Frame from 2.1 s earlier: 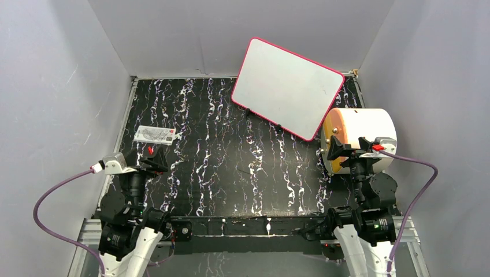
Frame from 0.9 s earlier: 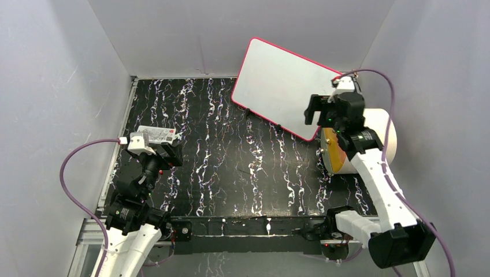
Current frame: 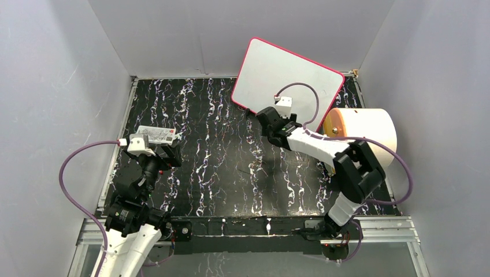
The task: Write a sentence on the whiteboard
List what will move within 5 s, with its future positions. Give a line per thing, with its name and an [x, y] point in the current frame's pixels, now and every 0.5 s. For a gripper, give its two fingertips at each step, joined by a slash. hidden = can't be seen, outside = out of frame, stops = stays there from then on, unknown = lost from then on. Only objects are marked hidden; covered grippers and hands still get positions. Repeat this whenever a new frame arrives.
red-framed whiteboard: [286, 89] [286, 89] [286, 89] [281, 90] [258, 101] [240, 113] [233, 122] [229, 128] stops
robot's left gripper: [155, 144]/[179, 142] [155, 144]/[179, 143] [156, 144]/[180, 143] [156, 144]/[180, 143] [156, 144]/[180, 142] [152, 145]/[176, 141] [145, 146]/[169, 139] [137, 151]/[161, 139] [135, 149]/[156, 135] [131, 154]/[147, 140] [145, 159]/[154, 152]
robot's right gripper: [271, 128]/[288, 130] [273, 128]/[282, 131] [278, 127]/[283, 129] [279, 127]/[281, 128] [267, 140]/[269, 139] [256, 154]/[258, 152] [257, 158]/[259, 157] [256, 167]/[269, 158] [263, 162]/[281, 152] [271, 157]/[291, 150] [272, 156]/[293, 150]

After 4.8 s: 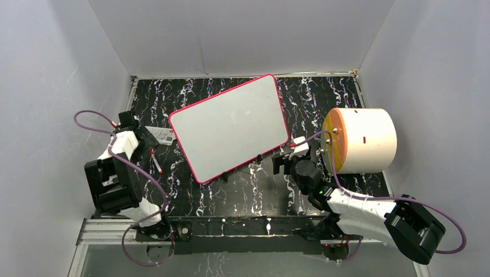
white marker pen: [156, 162] [156, 162] [156, 162] [155, 148] [143, 115] [173, 104] [212, 115] [231, 116] [241, 115] [243, 113] [246, 118]
red marker cap: [151, 152] hidden hidden hidden [129, 100] [161, 86] [203, 96] [222, 99] [231, 101] [232, 100] [233, 106]
robot's left gripper: [141, 159]/[153, 148] [149, 157]/[153, 154] [151, 155]/[152, 154] [150, 142]/[151, 141] [133, 107]/[135, 106] [165, 93]/[167, 92] [206, 103]/[207, 102] [226, 105]/[227, 104] [237, 107]/[237, 106] stops
robot's right gripper: [272, 156]/[293, 150] [273, 156]/[293, 150] [273, 156]/[294, 150] [271, 158]/[291, 151] [265, 151]/[284, 140] [258, 146]/[275, 132] [249, 138]/[265, 123] [241, 127]/[256, 115] [241, 120]/[252, 113] [244, 117]/[251, 112] [247, 114]/[248, 114]

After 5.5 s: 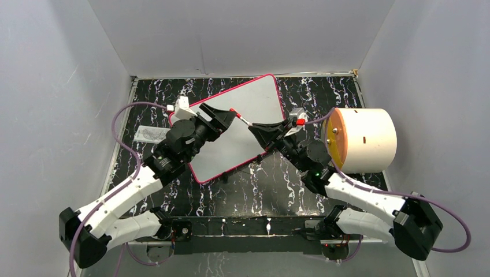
white marker pen: [248, 123] [253, 139] [253, 154] [253, 160] [253, 161] [256, 161] [268, 152] [281, 143] [289, 136] stops
red marker cap: [234, 112] [237, 134] [237, 153] [238, 159] [239, 162] [239, 164] hidden hidden hidden hidden hidden
robot's left gripper: [224, 120]/[234, 111] [213, 126]/[232, 137] [230, 143]/[236, 165] [239, 154]/[241, 165] [242, 160]/[242, 163] [242, 162]/[242, 165] [235, 154]/[235, 158] [241, 158]/[242, 161] [253, 172]/[254, 174] [255, 179]/[257, 181] [254, 178]/[258, 183]
robot's right gripper: [250, 125]/[251, 124] [253, 140]/[254, 139] [254, 155]/[255, 153] [253, 159]/[253, 158] [252, 161]/[252, 159] [253, 163]/[253, 161] [262, 161]/[263, 159] [279, 144]/[281, 143] [292, 136]/[294, 135] stops

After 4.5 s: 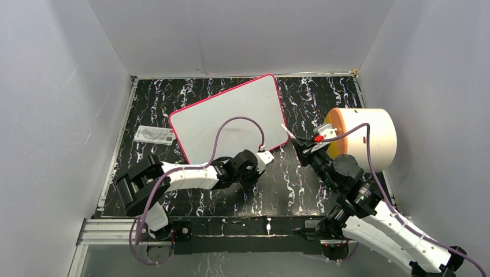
red-framed whiteboard: [229, 128] [229, 128] [229, 128] [229, 128] [229, 128] [229, 128] [229, 128] [229, 128] [233, 128] [239, 130] [239, 130]
white marker pen: [291, 134] [291, 135] [291, 135] [288, 136] [283, 135] [275, 136] [270, 138] [265, 140] [257, 138] [244, 134] [239, 135]
robot's left gripper: [255, 179]/[257, 181] [254, 178]/[258, 183] [247, 155]/[264, 170] [224, 119]/[248, 129] [182, 100]/[207, 100] [163, 105]/[182, 99] [175, 109]/[183, 106] [190, 112]/[191, 112] [197, 116]/[197, 116] [200, 118]/[201, 118] [200, 118]/[201, 118]
robot's right gripper: [292, 137]/[294, 136] [292, 138]/[294, 137] [292, 138]/[293, 137] [290, 138]/[291, 137] [283, 136]/[285, 135] [276, 137]/[278, 136] [272, 140]/[273, 138] [268, 142]/[269, 141] [258, 141]/[259, 140] [246, 135]/[247, 133] [239, 135]/[240, 134]

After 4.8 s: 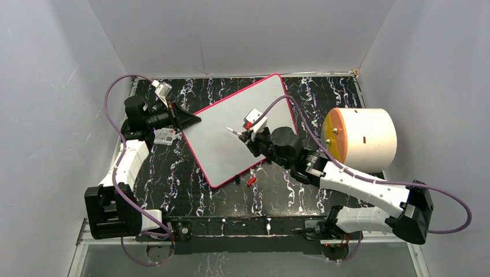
robot's right gripper: [240, 135]/[241, 134] [238, 136]/[240, 135] [234, 140]/[235, 139] [227, 140]/[228, 139] [217, 140]/[218, 139] [212, 141]/[214, 140] [207, 142]/[208, 141] [202, 140]/[203, 139] stops

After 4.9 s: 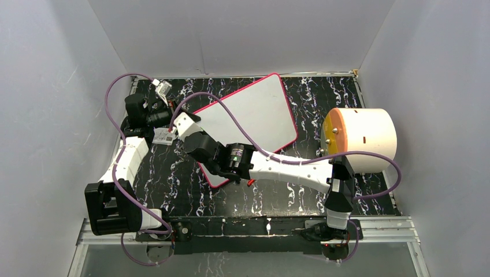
robot's right gripper: [198, 140]/[199, 139] [201, 148]/[202, 147] [200, 151]/[201, 150] [197, 140]/[198, 139] [197, 140]/[198, 139] [198, 139]/[199, 138] [201, 138]/[202, 137] [204, 142]/[205, 141] [202, 145]/[203, 144] [203, 146]/[204, 144] [207, 141]/[208, 140]

